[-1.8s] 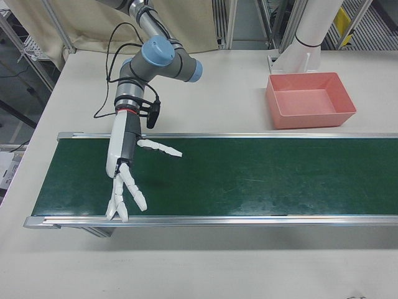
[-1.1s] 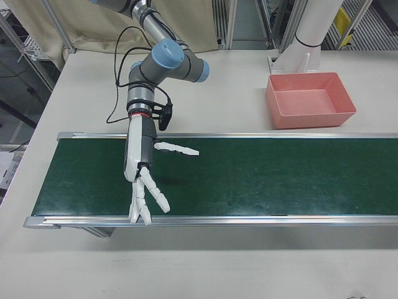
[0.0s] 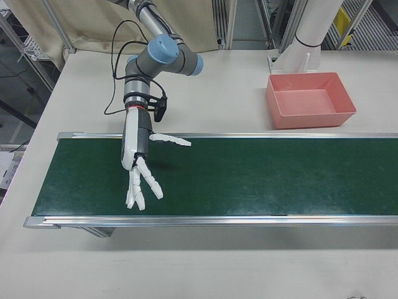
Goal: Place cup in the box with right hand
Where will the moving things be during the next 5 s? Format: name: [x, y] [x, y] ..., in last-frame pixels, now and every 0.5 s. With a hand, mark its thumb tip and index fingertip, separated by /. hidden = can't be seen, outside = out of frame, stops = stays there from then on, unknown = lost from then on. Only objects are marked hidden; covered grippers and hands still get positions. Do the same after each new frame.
blue plastic cup: hidden hidden hidden hidden hidden hidden [382, 167] [363, 167] [333, 167] [302, 166] [268, 166]
five-fingered robot hand: [191, 144]/[160, 198] [189, 144]/[157, 197] [188, 144]/[156, 197] [187, 144]/[156, 198] [187, 145]/[156, 199] [187, 146]/[156, 200] [188, 147]/[156, 201] [190, 147]/[160, 202] [195, 146]/[165, 203] [199, 146]/[170, 204] [200, 146]/[172, 203]

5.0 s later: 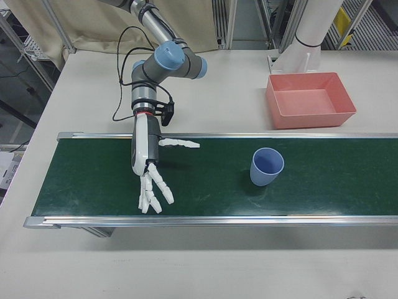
blue plastic cup: [266, 166] [237, 166] [208, 166] [188, 166] [201, 162] [252, 124] [303, 85] [305, 89] [295, 102] [291, 109] [292, 112]
five-fingered robot hand: [200, 146]/[172, 202] [203, 149]/[177, 202] [206, 152]/[183, 202] [209, 155]/[191, 199] [215, 153]/[210, 187] [259, 113]/[267, 150] [303, 72]/[325, 113] [315, 59]/[340, 99] [321, 51]/[346, 88] [295, 71]/[307, 112] [243, 114]/[230, 164]

